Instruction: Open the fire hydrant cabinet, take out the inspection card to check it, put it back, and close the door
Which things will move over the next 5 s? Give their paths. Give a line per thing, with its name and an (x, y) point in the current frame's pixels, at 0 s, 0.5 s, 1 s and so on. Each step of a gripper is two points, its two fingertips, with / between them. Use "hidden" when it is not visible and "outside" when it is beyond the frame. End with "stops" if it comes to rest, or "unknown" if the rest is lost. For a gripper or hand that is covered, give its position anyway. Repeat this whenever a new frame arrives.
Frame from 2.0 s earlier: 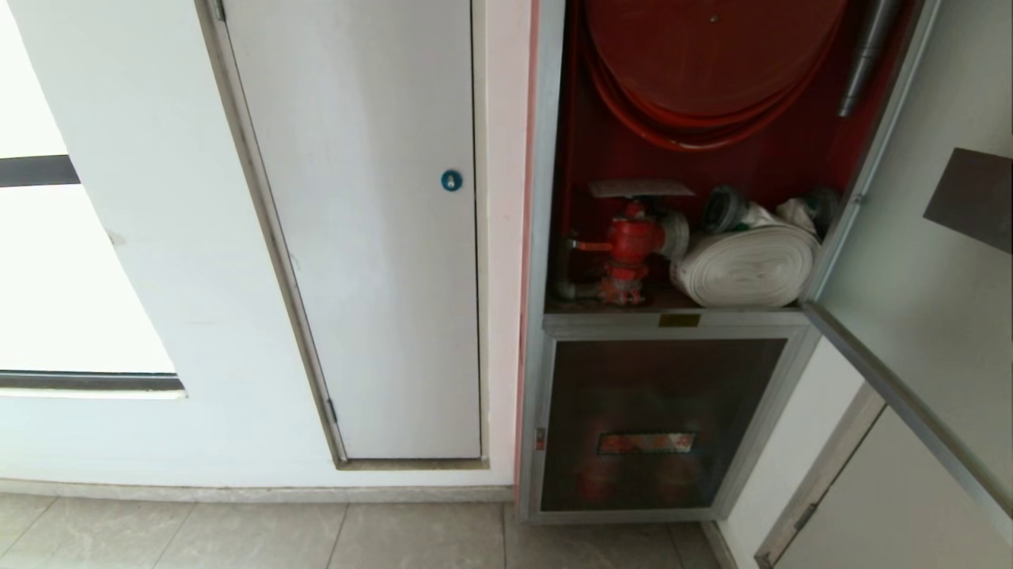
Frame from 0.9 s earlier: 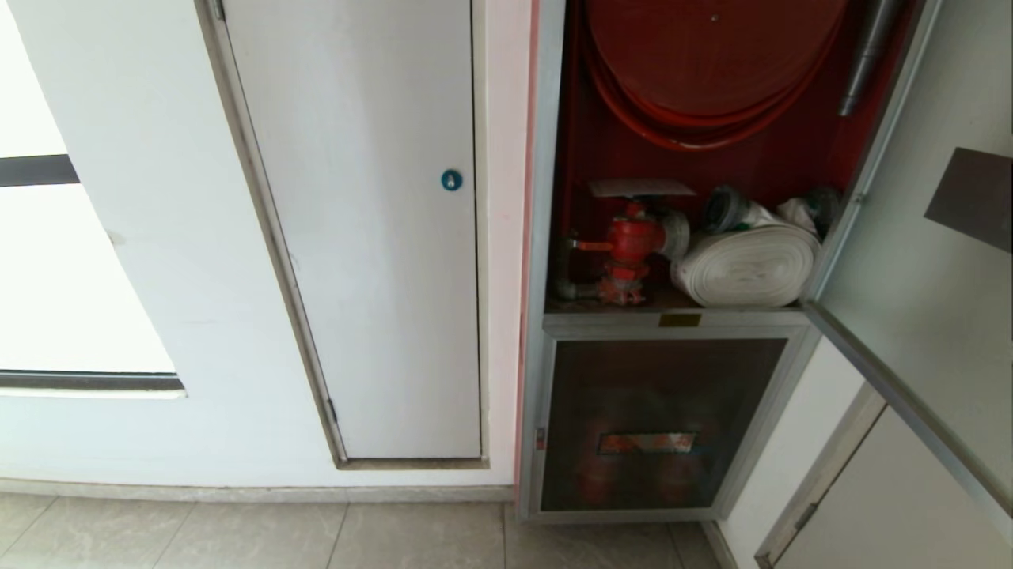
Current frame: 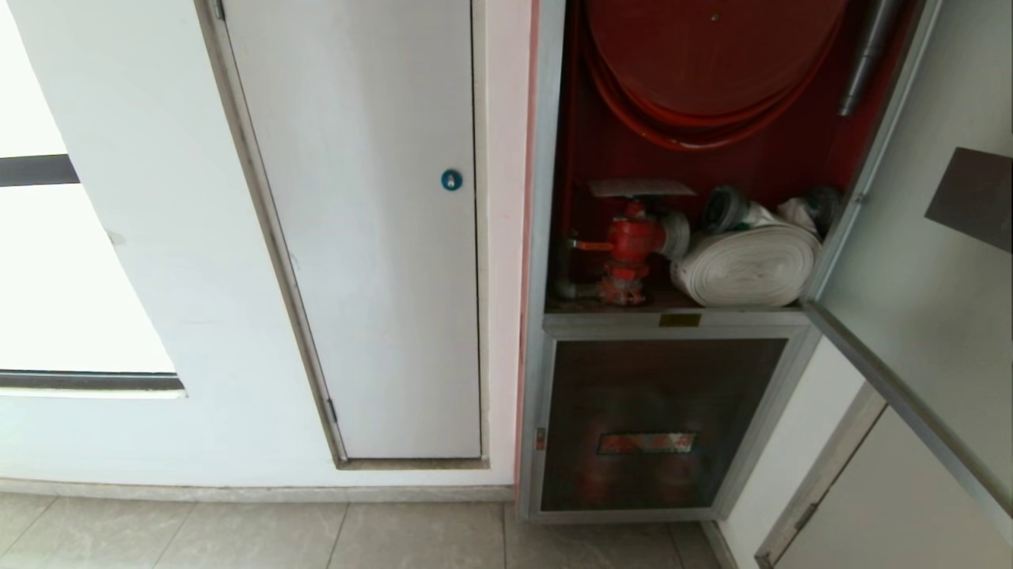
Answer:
frosted glass cabinet door: (940, 229) (940, 229) (939, 234) (933, 235) (923, 233) (906, 232) (860, 230) (820, 213) (784, 185) (748, 157) (741, 152)
robot's right gripper: outside outside outside outside outside outside (937, 226)/(938, 226) (787, 199)/(789, 200) (710, 177)/(711, 177) (680, 196)/(681, 197) (692, 214)/(694, 214)

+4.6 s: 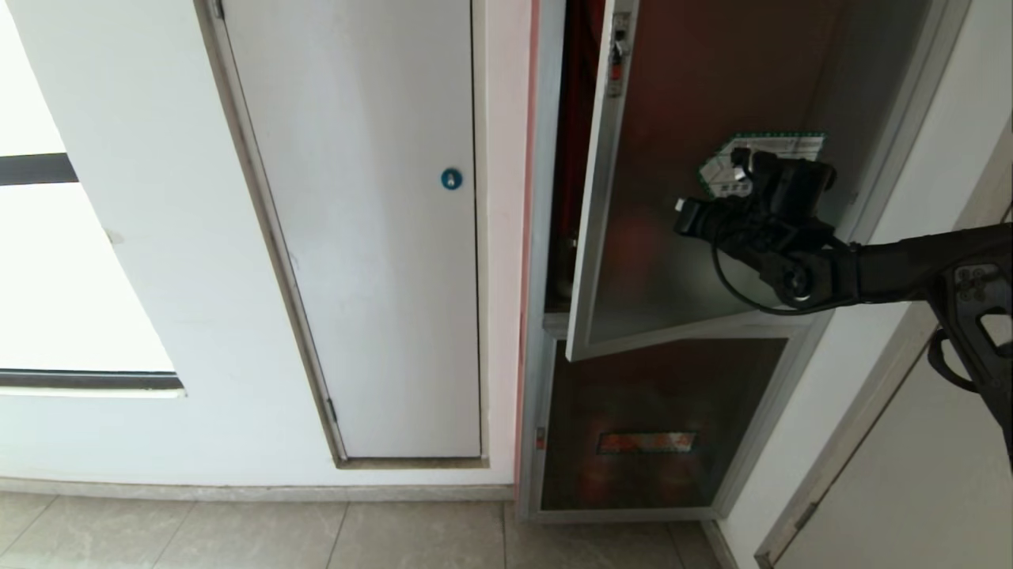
frosted glass cabinet door: (741, 152) (741, 152) (741, 152) (741, 152) (741, 152) (741, 152) (741, 152) (741, 152) (741, 152) (741, 152) (760, 163)
robot's right gripper: (681, 202)/(682, 202) (698, 215)/(699, 215) (775, 248)/(777, 248) (990, 293)/(992, 293) outside outside outside outside stops

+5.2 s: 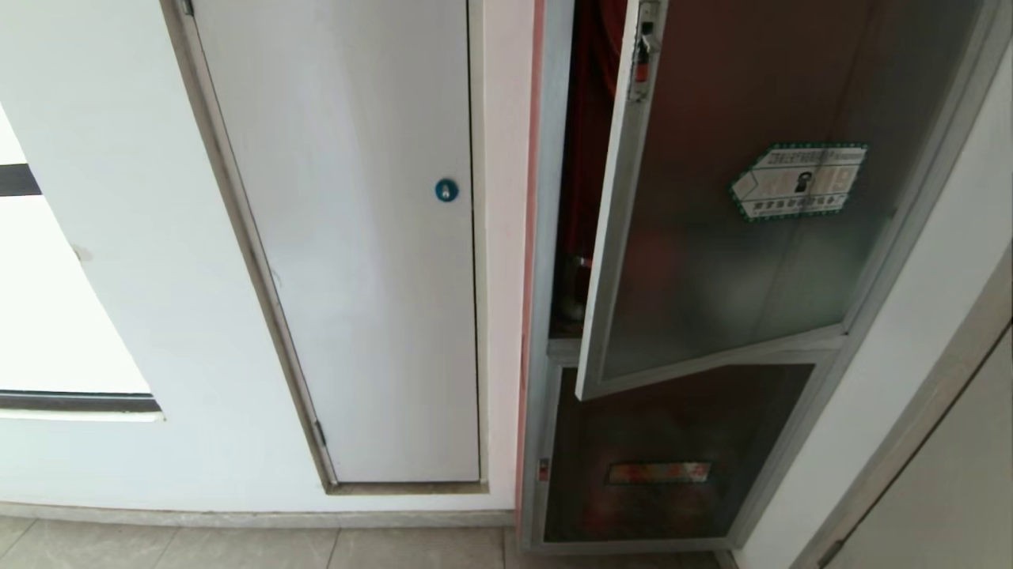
frosted glass cabinet door: (771, 169) (802, 193) (831, 231) (886, 300) (902, 317) (902, 318) (902, 318) (902, 318) (890, 307) (878, 295) (839, 270)
robot's right gripper: outside outside outside outside outside outside outside outside/(1011, 521) (823, 463)/(822, 461) (756, 418)/(756, 417) (685, 357)/(685, 356)

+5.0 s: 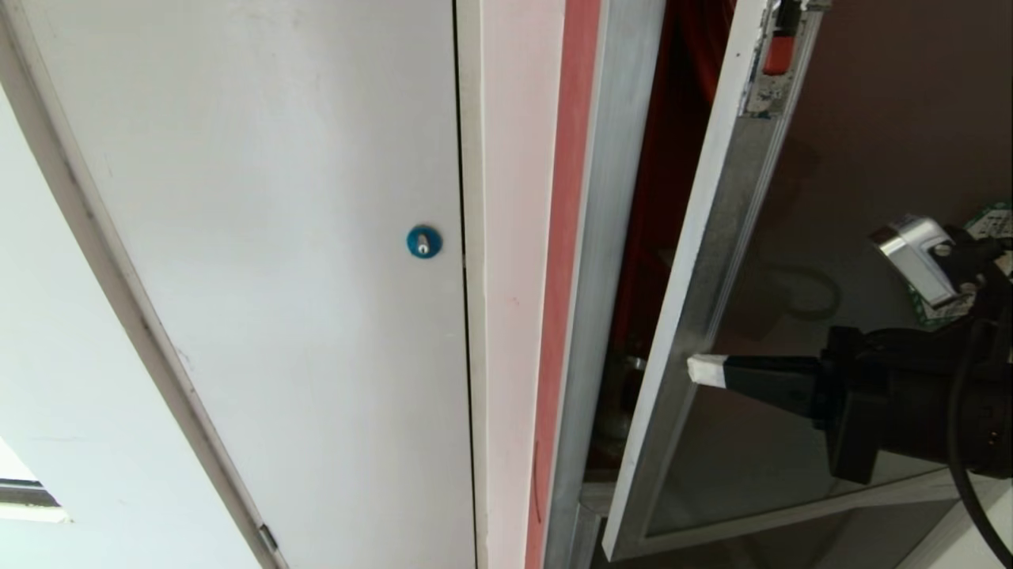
frosted glass cabinet door: (839, 270) (821, 254) (812, 247) stops
robot's right gripper: (685, 357)/(685, 356) (644, 321)/(645, 321) (627, 302)/(628, 302) (623, 295)/(624, 294) (636, 299)/(637, 299) (661, 285)/(662, 285) (697, 168)/(698, 168) (713, 22)/(714, 23) outside outside outside

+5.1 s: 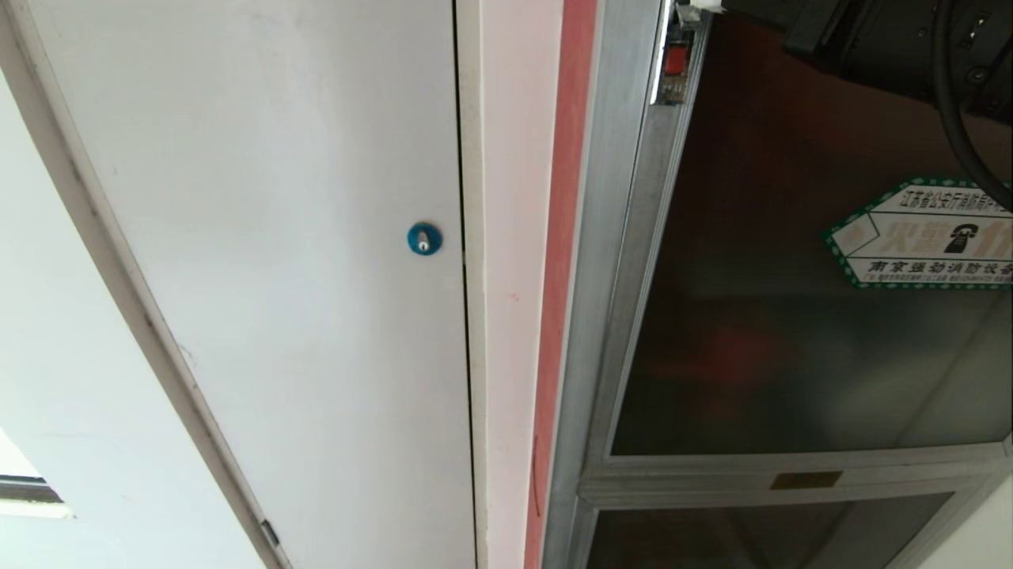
robot's right gripper: outside outside (673, 21)/(675, 21) (663, 45)/(665, 45) (648, 69)/(649, 69) (642, 81)/(643, 82) (661, 90)/(663, 91) (714, 9)/(715, 10) outside outside (687, 5)/(688, 5)

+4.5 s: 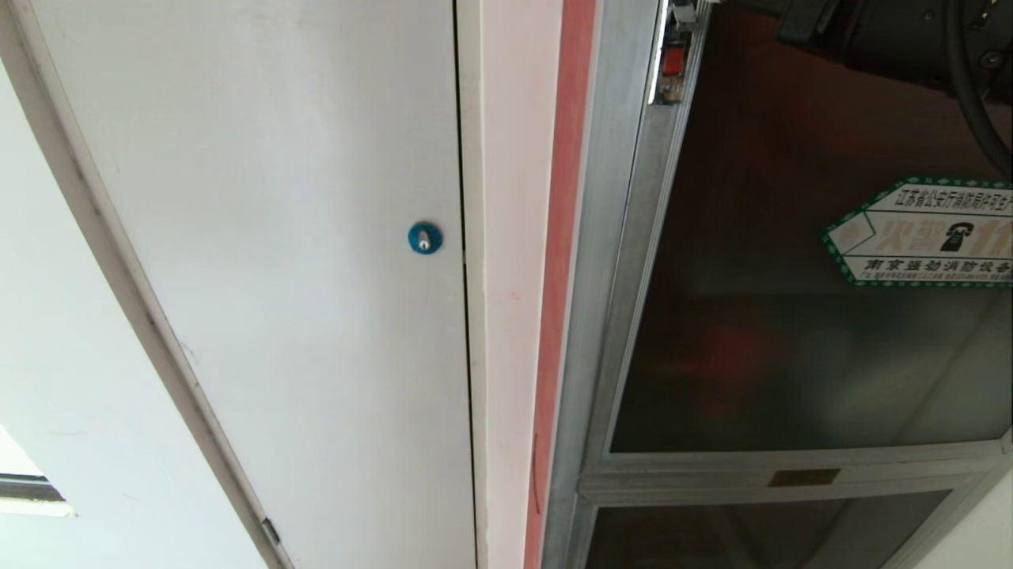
robot's right gripper: outside (686, 6)/(688, 6) (692, 20)/(693, 20) (682, 45)/(683, 45) (668, 52)/(670, 52) (661, 49)/(663, 49) (662, 51)/(663, 51) (655, 66)/(657, 66) (652, 76)/(653, 76) stops

